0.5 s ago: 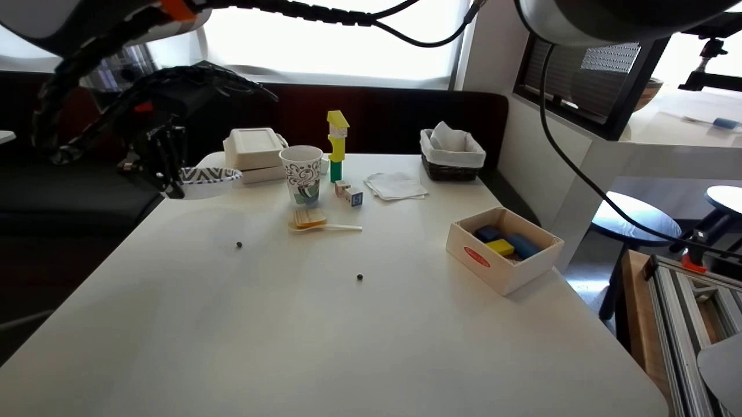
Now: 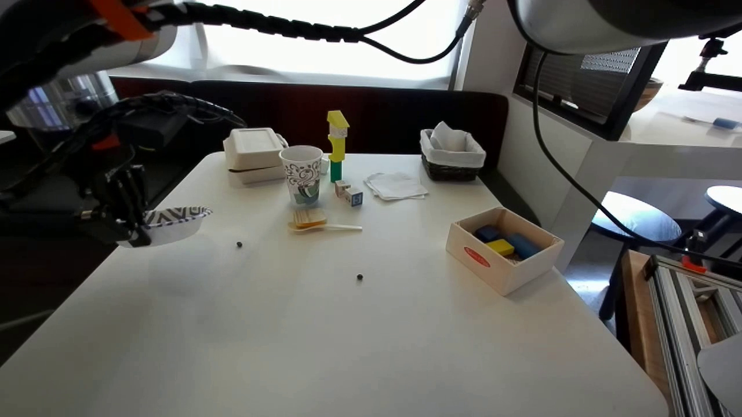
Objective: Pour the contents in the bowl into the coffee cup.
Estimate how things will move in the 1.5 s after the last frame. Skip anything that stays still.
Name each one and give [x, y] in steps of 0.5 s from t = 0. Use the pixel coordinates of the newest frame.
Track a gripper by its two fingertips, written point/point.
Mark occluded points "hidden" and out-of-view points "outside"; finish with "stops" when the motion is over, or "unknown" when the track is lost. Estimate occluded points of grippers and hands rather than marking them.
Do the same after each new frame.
blue and white patterned paper bowl: [162, 226] [144, 263] [138, 278] [138, 279]
gripper: [146, 242]/[144, 245] [131, 289]/[128, 293] [104, 250]/[71, 277] [146, 189]/[76, 209]

